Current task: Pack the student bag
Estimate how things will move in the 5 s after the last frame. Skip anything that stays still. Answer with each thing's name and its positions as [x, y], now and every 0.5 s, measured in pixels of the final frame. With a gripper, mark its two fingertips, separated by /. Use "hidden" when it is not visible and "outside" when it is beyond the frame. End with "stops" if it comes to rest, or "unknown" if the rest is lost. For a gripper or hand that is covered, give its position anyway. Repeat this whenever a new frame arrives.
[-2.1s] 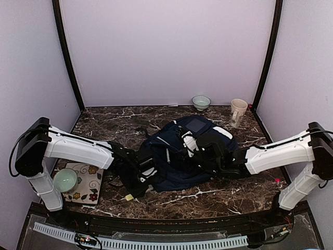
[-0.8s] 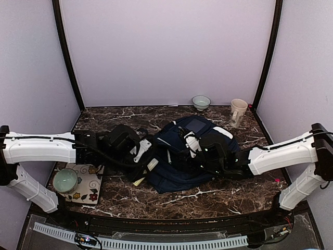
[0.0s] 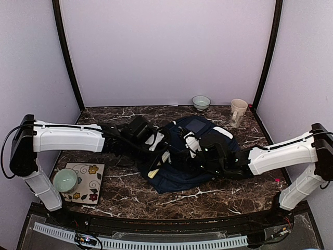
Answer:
yellow highlighter: [159, 165] [164, 163] [172, 160] [181, 158] [185, 157] [186, 157] [185, 159] [184, 160] [184, 162] [191, 164] [194, 166]
navy blue backpack: [187, 154] [187, 154] [187, 154] [189, 154] [189, 155] [189, 155] [189, 155] [189, 155] [190, 155] [193, 159] [195, 161]
white pen with green tip: [169, 156] [169, 156] hidden [174, 157] [174, 157] [174, 157] [173, 157] [172, 157] [172, 159] [177, 163] [179, 166]
left gripper: [162, 166]/[158, 162] [168, 163]/[164, 160] [175, 159]/[171, 156] [183, 154]/[180, 152] [187, 152]/[183, 151] [187, 154]/[184, 149] [171, 153]/[169, 146] [150, 150]/[150, 141] [145, 157]/[145, 149] [152, 154]/[151, 149] [157, 158]/[157, 155]
right gripper: [178, 155]/[180, 152] [177, 157]/[178, 154] [179, 156]/[180, 153] [185, 153]/[186, 150] [187, 153]/[188, 149] [187, 153]/[188, 149] [185, 155]/[186, 151] [182, 157]/[183, 154] [183, 159]/[184, 156] [192, 160]/[193, 157] [196, 162]/[197, 158]

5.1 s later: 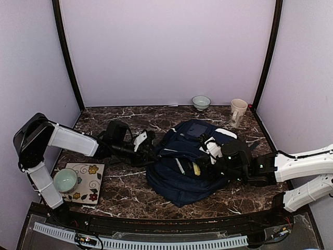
left gripper: [159, 160]/[158, 157] [160, 161]/[159, 157] [161, 161]/[160, 158] [160, 159]/[160, 156] [161, 159]/[160, 157] [161, 161]/[160, 158] [161, 165]/[160, 162] [160, 168]/[160, 165] [156, 168]/[157, 164] [158, 168]/[159, 164] [161, 168]/[162, 165]
right gripper: [197, 162]/[198, 159] [197, 162]/[198, 159] [198, 162]/[199, 159] [198, 162]/[199, 159] [197, 163]/[198, 160] [195, 164]/[196, 160] [195, 164]/[196, 160] [195, 170]/[195, 165] [186, 184]/[188, 175] [177, 178]/[179, 170] [173, 168]/[174, 163]

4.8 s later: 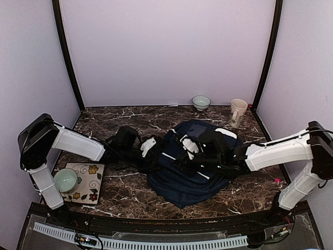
left gripper: [161, 168]/[162, 165] [161, 169]/[162, 165] [160, 169]/[161, 166] [159, 170]/[160, 167] [158, 172]/[159, 169] [164, 172]/[165, 170] [158, 168]/[159, 165] [152, 165]/[153, 162] [151, 166]/[153, 163] [151, 167]/[153, 164] [153, 168]/[154, 165]
right gripper: [174, 166]/[175, 161] [173, 171]/[173, 166] [171, 175]/[171, 170] [167, 172]/[167, 168] [164, 170]/[164, 166] [177, 168]/[178, 164] [187, 180]/[188, 176] [190, 190]/[191, 186] [179, 190]/[180, 186] [175, 191]/[176, 186] [184, 192]/[185, 188]

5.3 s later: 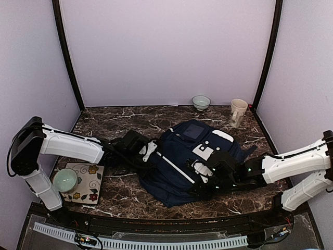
navy blue backpack: [189, 161] [187, 160] [185, 159] [181, 158] [179, 158] [177, 158] [176, 157] [173, 156] [170, 156] stops
left gripper: [155, 169]/[156, 166] [153, 169]/[154, 165] [151, 168]/[152, 165] [155, 175]/[157, 172] [151, 172]/[152, 169] [146, 169]/[148, 166] [141, 166]/[143, 163] [139, 166]/[141, 163] [140, 172]/[142, 168] [147, 181]/[149, 178] [156, 184]/[158, 181]
right gripper: [189, 193]/[190, 189] [186, 196]/[187, 192] [183, 199]/[183, 195] [176, 197]/[176, 194] [181, 194]/[181, 190] [186, 190]/[187, 186] [192, 186]/[192, 182] [186, 184]/[187, 181] [183, 183]/[184, 179] stops

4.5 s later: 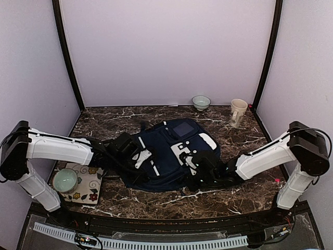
left gripper: [148, 181]/[149, 178] [157, 184]/[158, 181] [161, 186]/[162, 183] [166, 183]/[168, 179] [154, 174]/[156, 168] [125, 161]/[126, 150] [105, 149]/[104, 138] [93, 149]/[91, 139] [91, 148]/[87, 138] [91, 147]/[87, 137] [91, 146]/[87, 136]
right gripper: [183, 182]/[183, 179] [183, 182]/[183, 179] [183, 182]/[183, 179] [185, 181]/[186, 177] [191, 177]/[191, 171] [201, 169]/[200, 161] [203, 168]/[202, 159] [202, 167]/[201, 159] [201, 168]/[200, 160] [200, 169]/[199, 162] [206, 162]/[205, 152]

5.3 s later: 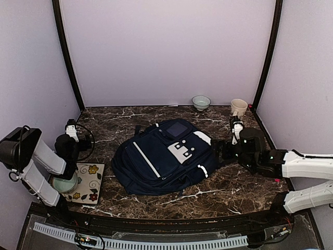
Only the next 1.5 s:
right gripper: [213, 152]/[212, 141] [244, 153]/[246, 142] [253, 151]/[256, 141] [251, 143]/[255, 134]

